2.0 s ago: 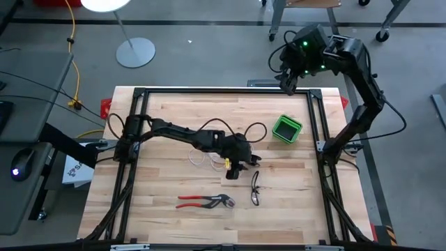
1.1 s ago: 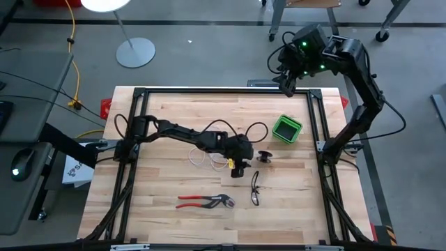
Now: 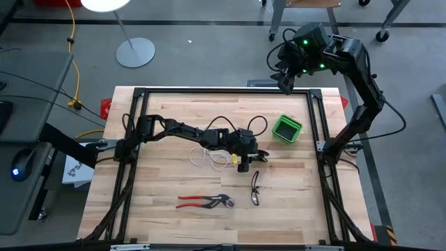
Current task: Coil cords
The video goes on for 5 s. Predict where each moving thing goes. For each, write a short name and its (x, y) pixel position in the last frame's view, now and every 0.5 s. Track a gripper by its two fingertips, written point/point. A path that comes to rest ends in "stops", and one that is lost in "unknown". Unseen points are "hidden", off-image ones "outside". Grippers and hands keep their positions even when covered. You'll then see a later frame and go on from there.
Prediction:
black spool: (262, 155) (245, 136) (229, 116) (213, 97) (203, 81) (206, 80) (214, 81) (221, 82) (226, 77) (228, 69) (226, 63)
white cord: (216, 157) (217, 153) (219, 148) (219, 144) (218, 141) stops
robot's left gripper: (258, 154)/(257, 160) (257, 155)/(257, 155) (235, 126)/(235, 126) (203, 95)/(203, 95) (195, 84)/(195, 84) (197, 82)/(197, 82) (197, 80)/(197, 81) (196, 76)/(197, 81) (194, 77)/(197, 84) (205, 80)/(207, 87) (199, 66)/(201, 66)
robot's right gripper: (271, 78)/(275, 68) (271, 78)/(275, 68) (269, 88)/(271, 79) (232, 92)/(230, 82) (217, 81)/(215, 70) (212, 79)/(212, 74) (213, 79)/(213, 79) (225, 78)/(225, 78) (235, 89)/(235, 89) (235, 72)/(235, 72) (227, 58)/(227, 58)

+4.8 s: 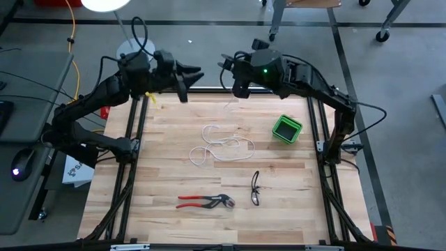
black spool: (230, 64) (220, 61) (209, 58) (209, 58) (209, 57) (205, 61) (200, 65) (198, 69) (194, 65) (197, 64) (196, 69)
robot's left gripper: (200, 68)/(202, 73) (199, 62)/(199, 58) (200, 63)/(200, 59) (204, 64)/(204, 61) (204, 62)/(204, 62) (195, 51)/(195, 51) (197, 72)/(197, 72) (195, 70)/(195, 70) (188, 62)/(188, 62) (193, 61)/(193, 61) (188, 67)/(188, 67)
robot's right gripper: (235, 61)/(235, 61) (220, 57)/(220, 57) (216, 57)/(216, 57) (216, 58)/(216, 58) (215, 59)/(215, 59) (222, 63)/(224, 53) (230, 86)/(231, 77) (230, 98)/(229, 89) (211, 95)/(209, 85) (208, 95)/(207, 90) (215, 93)/(215, 93)

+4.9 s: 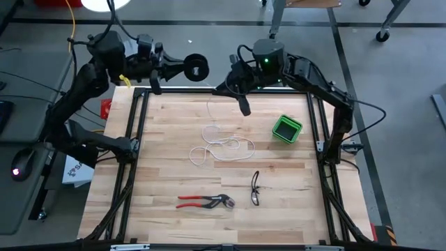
black spool: (197, 68) (195, 75) (194, 77) (193, 74) (192, 75) (186, 78) (175, 87) (178, 87) (192, 86) (202, 95) (211, 91)
robot's left gripper: (189, 64)/(189, 64) (189, 78)/(189, 78) (188, 74)/(188, 74) (187, 70)/(187, 70) (187, 71)/(187, 71) (179, 71)/(179, 71) (172, 86)/(172, 86) (174, 86)/(174, 86) (188, 85)/(188, 85) (199, 94)/(199, 94) (207, 91)/(207, 91)
robot's right gripper: (214, 94)/(214, 93) (216, 94)/(216, 94) (216, 90)/(216, 83) (221, 87)/(221, 78) (221, 86)/(221, 78) (230, 91)/(229, 84) (227, 119)/(226, 114) (218, 107)/(219, 102) (219, 112)/(219, 108) (215, 115)/(214, 111) (213, 117)/(212, 112)

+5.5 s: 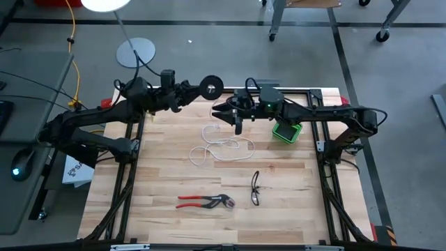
black spool: (211, 88) (213, 86) (214, 83) (214, 81) (213, 81) (211, 83) (209, 97) (214, 112) (224, 108) (233, 103) (228, 85)
robot's left gripper: (208, 87)/(208, 87) (212, 86)/(212, 86) (211, 84)/(211, 84) (210, 82)/(210, 82) (210, 82)/(210, 82) (209, 81)/(209, 81) (202, 97)/(202, 97) (214, 120)/(214, 120) (230, 117)/(230, 117) (230, 104)/(230, 104) (226, 87)/(226, 87)
robot's right gripper: (212, 114)/(212, 109) (211, 114)/(212, 109) (211, 112)/(212, 109) (211, 113)/(212, 110) (209, 117)/(210, 111) (211, 117)/(211, 117) (225, 127)/(225, 127) (226, 118)/(226, 118) (223, 119)/(223, 119) (224, 126)/(224, 124) (226, 129)/(225, 123)

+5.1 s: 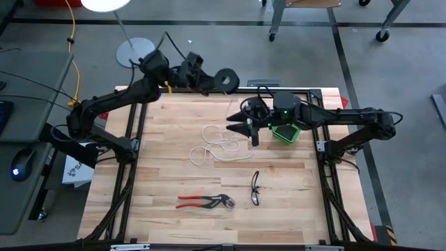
black spool: (226, 81) (207, 87) (213, 100) (219, 102) (221, 103) (224, 99) (222, 96) (222, 98) (222, 100) (221, 100) (214, 96)
robot's left gripper: (223, 82)/(223, 82) (201, 86)/(201, 86) (207, 97)/(207, 97) (214, 101)/(214, 101) (216, 99)/(216, 99) (201, 99)/(202, 104) (213, 99)/(214, 106) (212, 97)/(213, 104) (209, 99)/(210, 106) (216, 104)/(216, 108) (208, 97)/(208, 97)
robot's right gripper: (227, 127)/(227, 120) (234, 115)/(233, 108) (228, 110)/(229, 101) (226, 112)/(227, 103) (226, 109)/(226, 108) (229, 104)/(229, 104) (227, 101)/(227, 101) (226, 103)/(226, 103) (226, 103)/(226, 103) (226, 103)/(226, 103) (227, 111)/(227, 105)

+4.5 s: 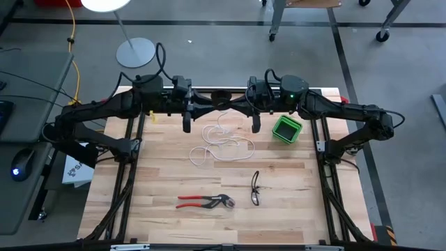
black spool: (221, 100) (214, 96) (198, 80) (199, 87) (206, 99) (226, 101) (236, 85) (228, 63) (214, 65) (202, 81) (221, 105)
robot's left gripper: (216, 104)/(216, 108) (208, 97)/(208, 97) (192, 80)/(192, 80) (193, 82)/(193, 82) (193, 104)/(193, 104) (223, 111)/(223, 111) (233, 86)/(233, 86) (220, 57)/(220, 57) (204, 66)/(204, 66) (195, 79)/(195, 79) (214, 99)/(214, 99)
robot's right gripper: (226, 103)/(226, 103) (227, 111)/(227, 105) (207, 109)/(209, 99) (203, 108)/(203, 105) (219, 110)/(219, 110) (217, 103)/(217, 103) (220, 101)/(219, 100) (218, 106)/(218, 98) (224, 111)/(223, 105) (233, 99)/(233, 98) (234, 87)/(234, 87)

